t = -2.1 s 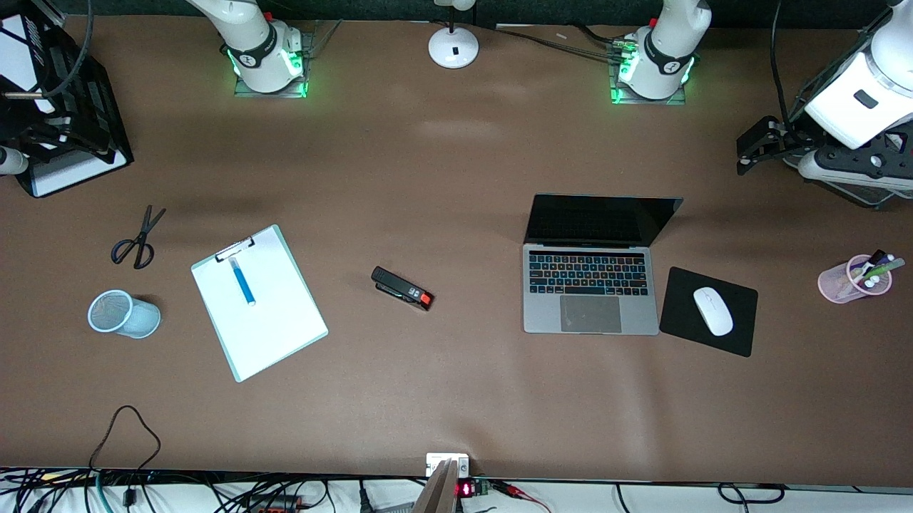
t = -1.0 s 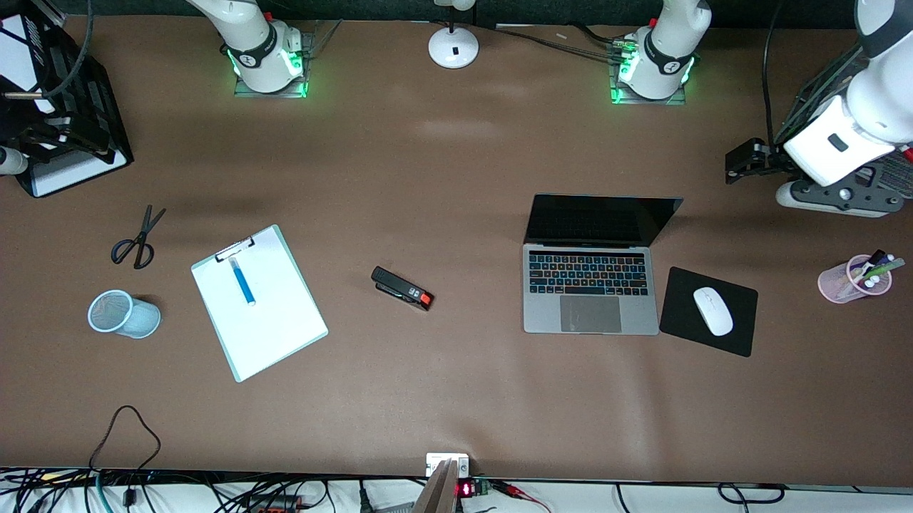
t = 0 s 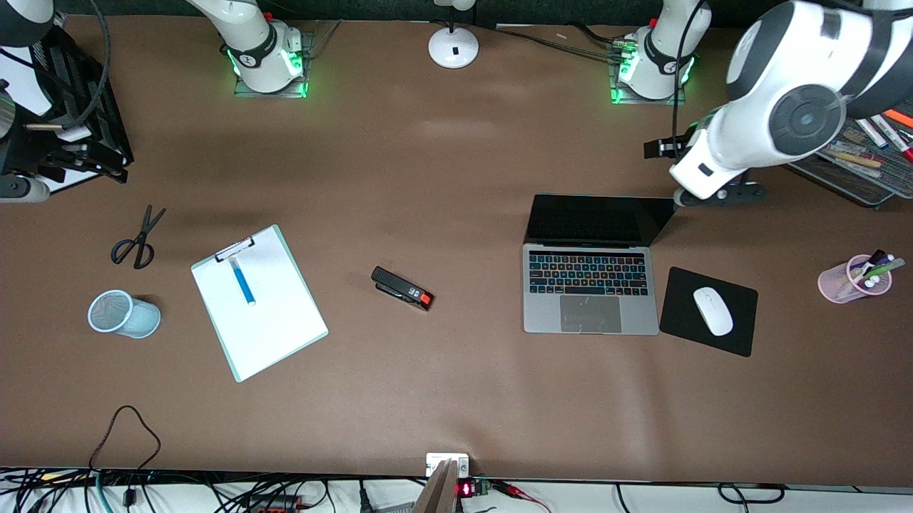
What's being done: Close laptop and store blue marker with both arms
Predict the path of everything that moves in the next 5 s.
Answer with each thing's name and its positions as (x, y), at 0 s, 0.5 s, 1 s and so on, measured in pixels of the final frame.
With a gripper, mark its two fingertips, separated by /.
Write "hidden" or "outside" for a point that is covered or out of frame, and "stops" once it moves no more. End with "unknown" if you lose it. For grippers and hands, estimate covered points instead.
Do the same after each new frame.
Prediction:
silver laptop: (596, 264) (596, 264) (596, 264) (595, 268) (593, 273) (592, 278) (591, 283) stops
robot's left gripper: (653, 151)/(703, 146) (625, 157)/(670, 155) (610, 173)/(652, 171) (602, 191)/(644, 189) (601, 205)/(642, 203) (598, 223)/(638, 222) (599, 250)/(638, 249) (591, 274)/(628, 273) (588, 286)/(622, 284) (586, 289)/(620, 286) (599, 292)/(635, 290)
robot's right gripper: (65, 178)/(122, 178) (90, 187)/(143, 186) (102, 193)/(153, 192) (125, 224)/(173, 220) (161, 274)/(204, 262) (203, 301)/(243, 285) (208, 302)/(245, 286) (217, 302)/(251, 286) (223, 301)/(254, 287) (229, 300)/(255, 288) (228, 308)/(250, 298)

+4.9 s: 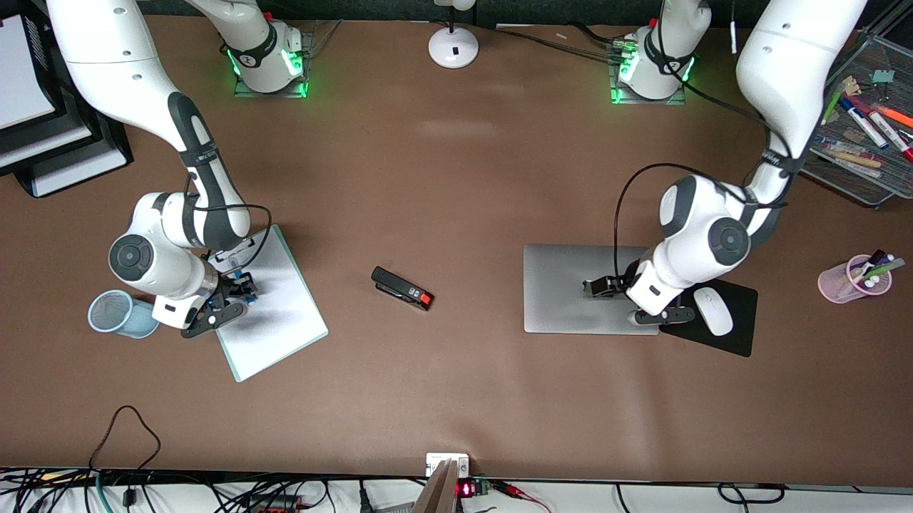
blue marker: (242, 282) (242, 282) (242, 282) (242, 282) (240, 283) (227, 281) (199, 272) (172, 274) (147, 285) (122, 296) (111, 297)
robot's left gripper: (593, 294)/(629, 292) (629, 289)/(668, 285) (690, 275)/(738, 271) (730, 251)/(786, 245) (752, 233)/(813, 229) (760, 206)/(824, 204) (774, 173)/(838, 173) (760, 153)/(822, 153) (757, 152)/(818, 152) (752, 150)/(813, 152) (748, 152)/(808, 154)
robot's right gripper: (228, 306)/(251, 296) (231, 308)/(254, 298) (238, 306)/(255, 298) (241, 305)/(253, 300) (244, 305)/(250, 302) (233, 317)/(240, 314) (199, 302)/(206, 299) (180, 301)/(188, 297) (152, 302)/(159, 296) (128, 309)/(133, 301) (139, 298)/(141, 290)

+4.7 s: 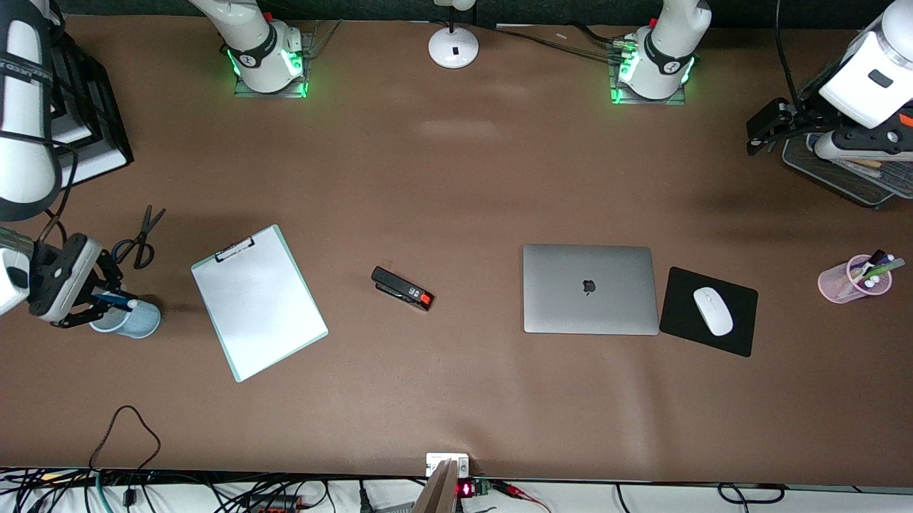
robot's right gripper: (129, 308)/(133, 300) (137, 291)/(138, 283) (127, 276)/(128, 268) (117, 279)/(117, 271) (121, 276)/(120, 269) (125, 273)/(124, 266) (125, 274)/(125, 267) (129, 283)/(128, 276) (130, 289)/(129, 282) (123, 297)/(123, 291) (131, 297)/(130, 290)

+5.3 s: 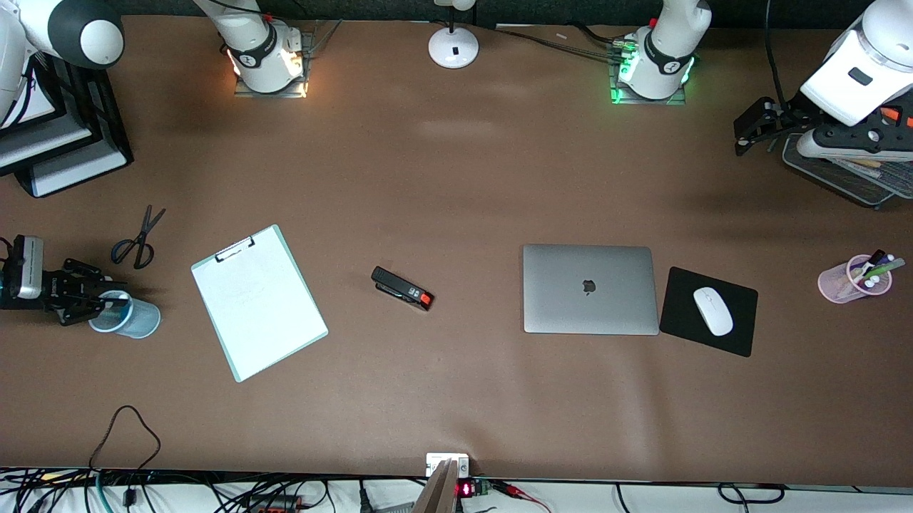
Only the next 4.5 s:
robot's right gripper: (128, 301)/(128, 287) (94, 308)/(96, 267) (64, 300)/(70, 253) (75, 289)/(82, 239) (93, 271)/(107, 221) (99, 245)/(126, 203) (101, 209)/(142, 184) (74, 183)/(130, 184) (34, 184)/(92, 191) (28, 186)/(82, 191)

